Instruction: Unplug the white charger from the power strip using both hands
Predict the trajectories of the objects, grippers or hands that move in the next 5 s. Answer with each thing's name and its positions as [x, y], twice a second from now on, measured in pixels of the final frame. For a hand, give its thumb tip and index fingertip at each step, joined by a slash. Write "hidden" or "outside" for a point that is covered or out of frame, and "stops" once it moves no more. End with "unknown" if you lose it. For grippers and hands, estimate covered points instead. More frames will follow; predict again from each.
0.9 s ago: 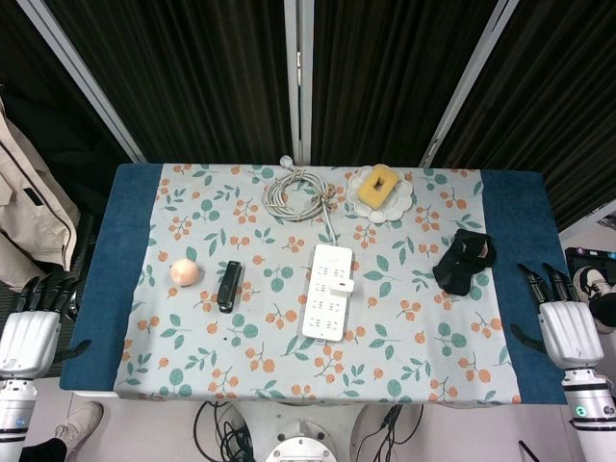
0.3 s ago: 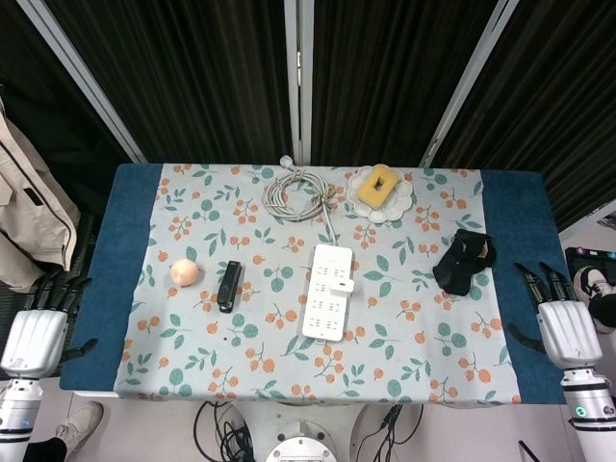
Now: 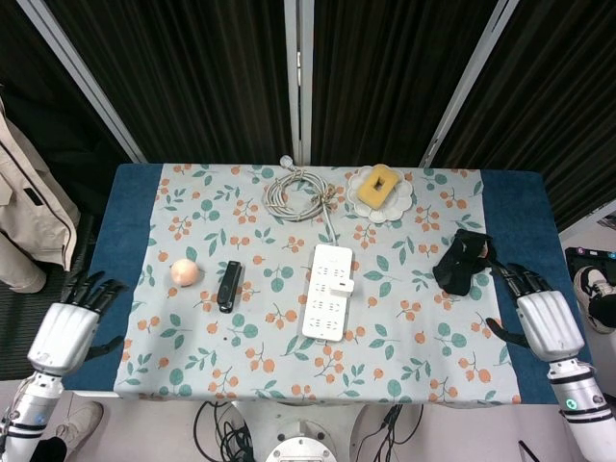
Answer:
white charger: [342, 287] [342, 287] [342, 287] [342, 287] [342, 287] [342, 287] [342, 287] [345, 286] [348, 286] [354, 285] [372, 275]
left robot hand: [122, 338]/[127, 287] [228, 352]/[263, 317] [275, 360]/[314, 330] [288, 363]/[329, 334] [289, 361]/[329, 332] [289, 361]/[329, 332] [291, 362]/[330, 333] [291, 363]/[330, 333] [293, 362]/[331, 333] [294, 361]/[332, 332] [292, 352]/[329, 320]
right robot hand: [487, 320]/[488, 259] [414, 306]/[391, 252] [382, 303]/[355, 256] [361, 301]/[330, 260] [352, 299]/[321, 266] [348, 297]/[323, 273] [346, 296]/[326, 279] [348, 296]/[329, 279] [352, 296]/[334, 280] [358, 294]/[342, 279] [374, 282]/[362, 267]

